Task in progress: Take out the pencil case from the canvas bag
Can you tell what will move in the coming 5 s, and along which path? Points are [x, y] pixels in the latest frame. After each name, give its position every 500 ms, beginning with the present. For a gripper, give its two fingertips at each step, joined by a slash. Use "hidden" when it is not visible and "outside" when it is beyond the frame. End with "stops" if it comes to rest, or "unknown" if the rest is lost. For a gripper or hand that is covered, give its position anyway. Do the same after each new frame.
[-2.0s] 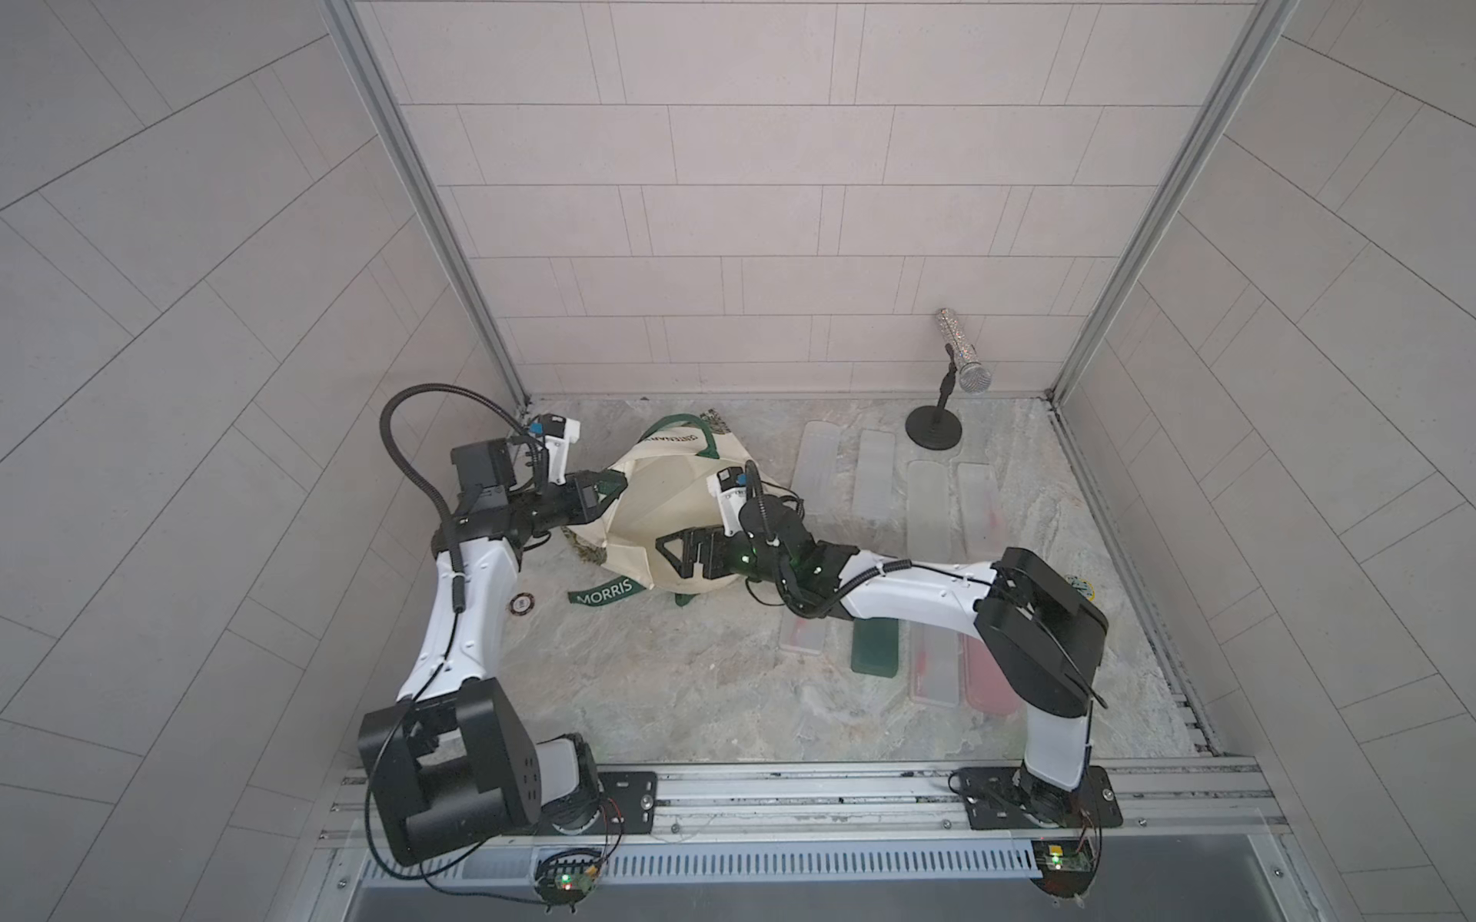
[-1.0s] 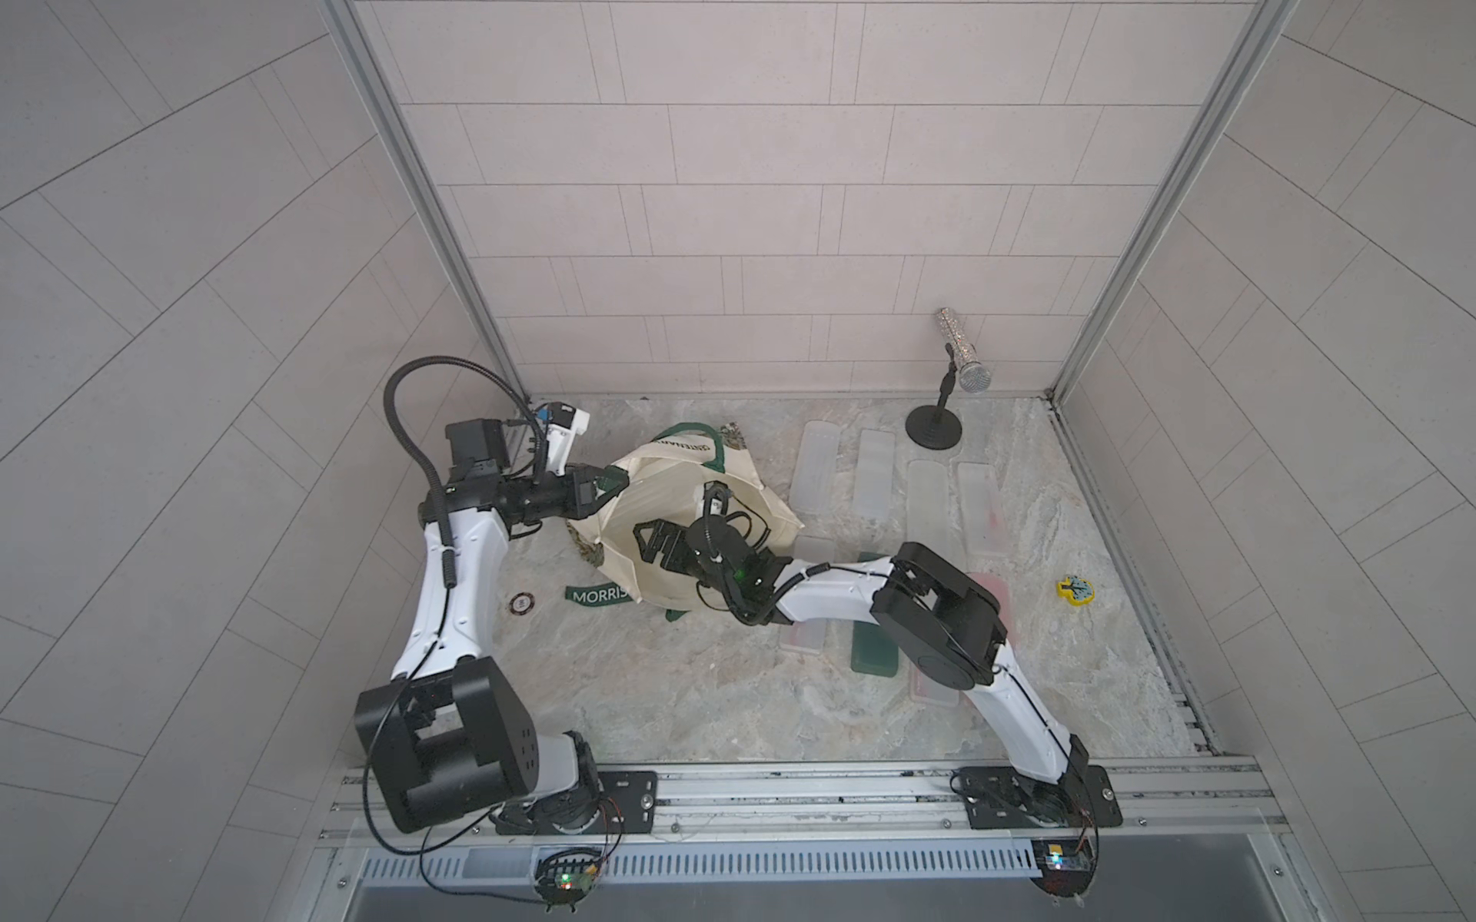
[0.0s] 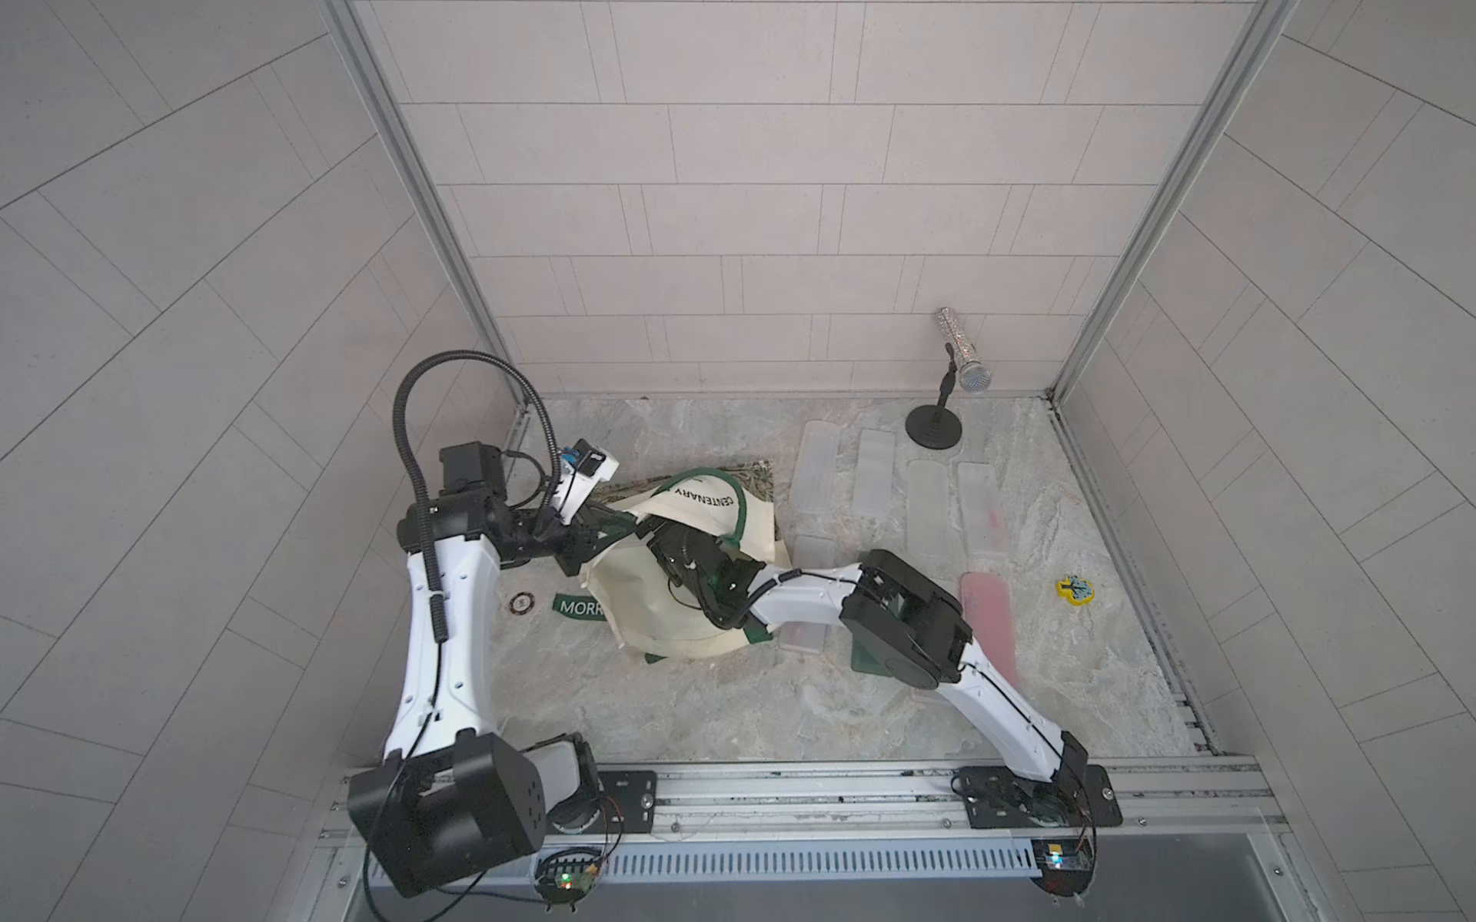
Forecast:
cream canvas bag with green handles: [680, 556] [685, 551] [685, 547] [685, 544] [691, 534] [686, 523] [668, 512] [659, 508] [654, 488] [649, 455] [637, 431]
translucent white pencil case: hidden hidden hidden [655, 542] [668, 534] [673, 525] [677, 516] [685, 512] [717, 484] [761, 464] [786, 463]
left gripper: [637, 519]/[634, 526] [643, 530]/[641, 537] [640, 515]/[638, 522] [637, 500]/[634, 507] [635, 485]/[632, 492] [631, 476]/[628, 483] [622, 466]/[620, 473] [619, 461]/[618, 468] [616, 442]/[614, 449] [602, 413]/[601, 420] [577, 397]/[577, 404]
right gripper: [648, 516]/[639, 537] [664, 528]/[669, 553] [656, 515]/[664, 540] [648, 502]/[660, 528] [652, 504]/[663, 532] [653, 507]/[668, 536] [654, 503]/[672, 537] [666, 502]/[686, 537] [696, 478]/[717, 514] [738, 459]/[759, 496] [763, 458]/[779, 493]

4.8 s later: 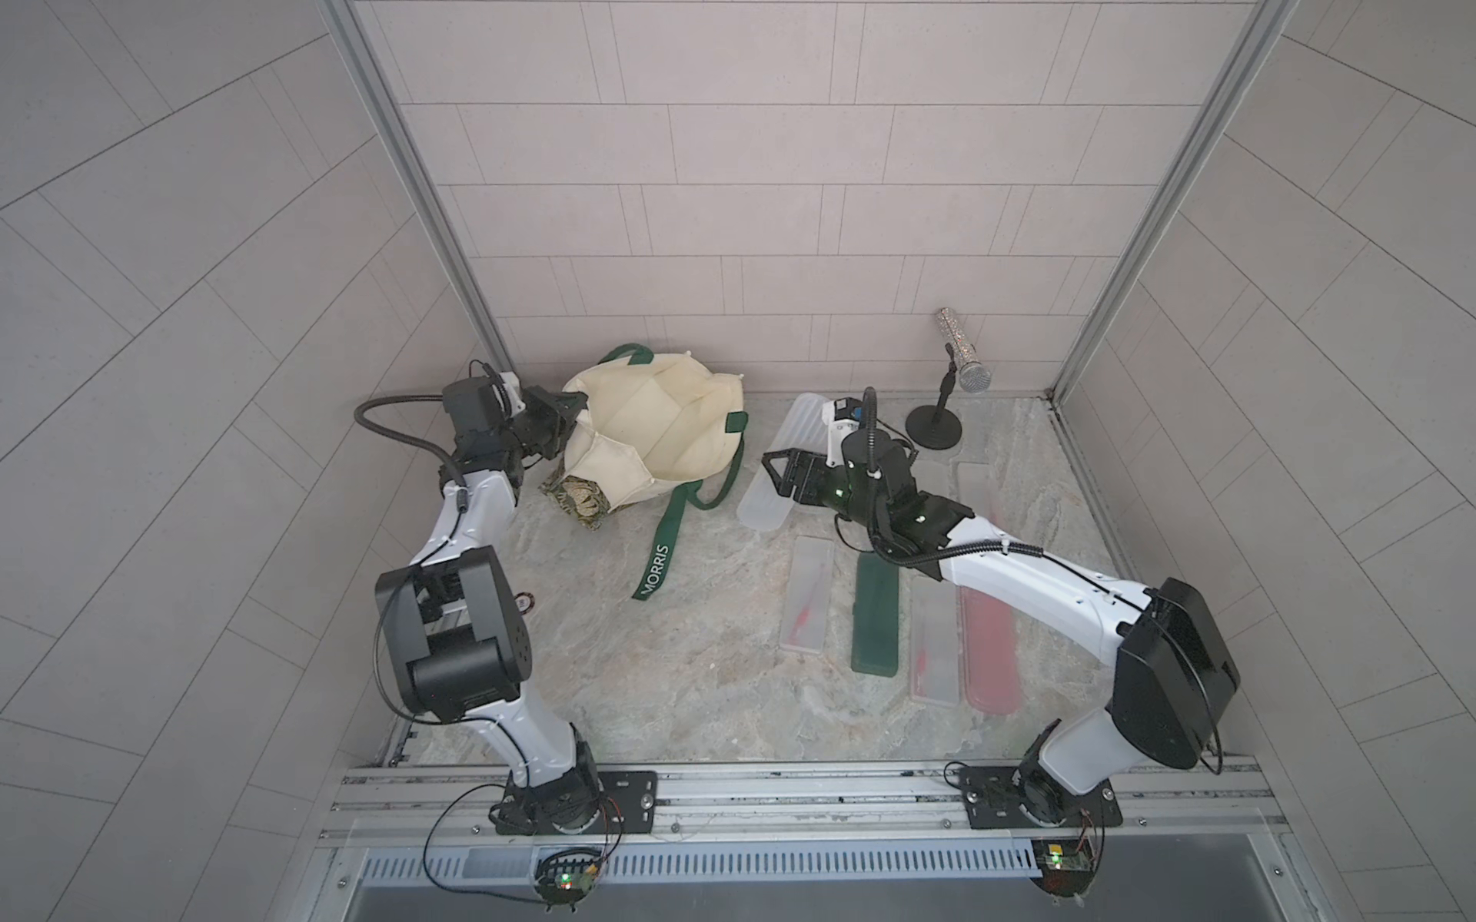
translucent white pencil case: [784, 461] [788, 465] [778, 501] [762, 498] [761, 485] [760, 479] stops
left gripper: [586, 396]/[586, 403] [563, 398]/[563, 405] [558, 402]/[558, 409] [562, 409]/[562, 416] [563, 412]/[563, 419] [563, 419]/[564, 426] [564, 426]/[566, 434] [565, 433]/[567, 443] [554, 420]/[566, 436] [543, 398]/[560, 417] [560, 406]/[573, 431]
right gripper: [761, 456]/[779, 493] [765, 460]/[779, 491] [756, 476]/[761, 504] [743, 470]/[744, 496] [750, 459]/[746, 482] [751, 450]/[745, 475] [749, 443]/[741, 469] [747, 436]/[738, 463] [749, 440]/[740, 470] [752, 443]/[743, 471] [772, 440]/[767, 469]

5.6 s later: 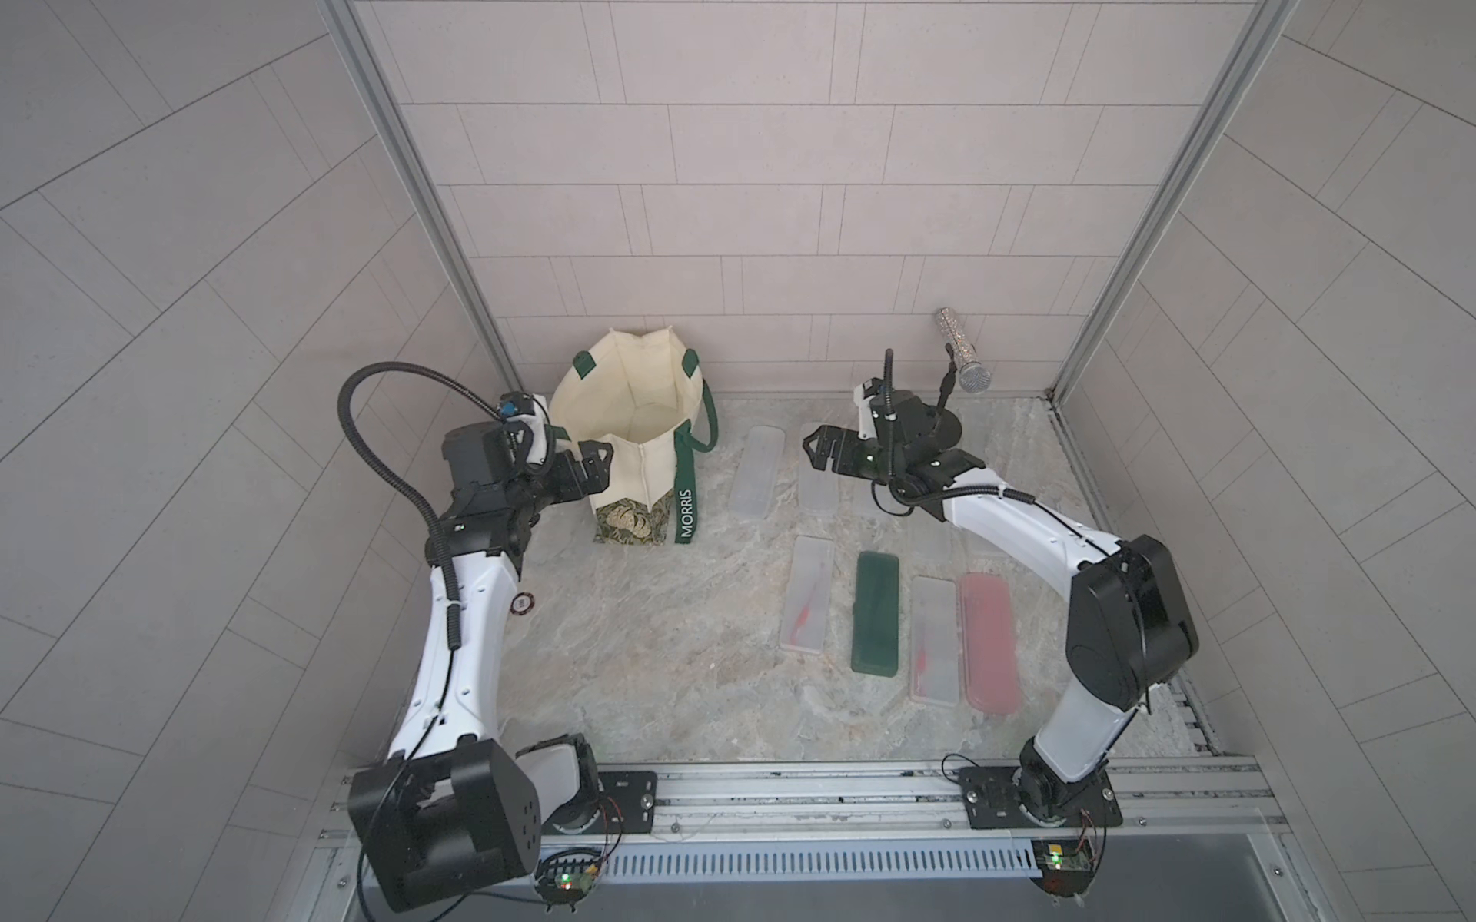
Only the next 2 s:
left gripper: [606, 445]/[606, 482] [634, 500]/[630, 539] [610, 543]/[636, 548] [600, 545]/[637, 545] [598, 542]/[637, 542]
right gripper: [807, 436]/[812, 466] [893, 463]/[895, 498] [960, 530]/[958, 563] [979, 537]/[974, 570] [963, 533]/[959, 566]

